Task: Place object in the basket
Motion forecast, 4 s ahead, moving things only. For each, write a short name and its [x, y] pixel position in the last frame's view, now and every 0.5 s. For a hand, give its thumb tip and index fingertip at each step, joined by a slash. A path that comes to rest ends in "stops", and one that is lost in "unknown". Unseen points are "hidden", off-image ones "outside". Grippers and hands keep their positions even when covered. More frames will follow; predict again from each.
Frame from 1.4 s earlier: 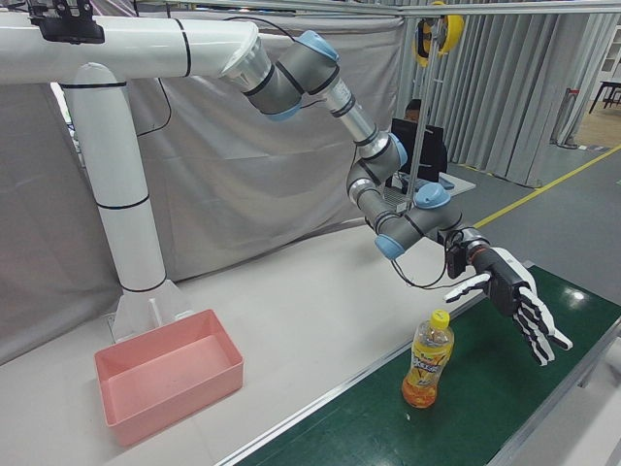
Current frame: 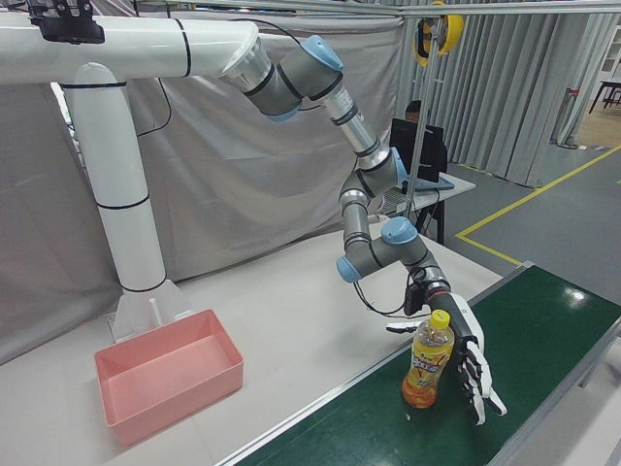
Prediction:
orange drink bottle with yellow cap: [428, 361] [422, 355] [416, 349] [355, 342] [254, 336] [198, 339] [181, 344] [191, 346] [190, 345]
five-fingered robot hand: [387, 328]/[479, 422] [389, 332]/[448, 398] [391, 337]/[416, 373] [334, 335]/[340, 360] [233, 331]/[234, 357] [175, 336]/[173, 356] [159, 333]/[154, 355] [174, 322]/[160, 362] [177, 317]/[153, 369]

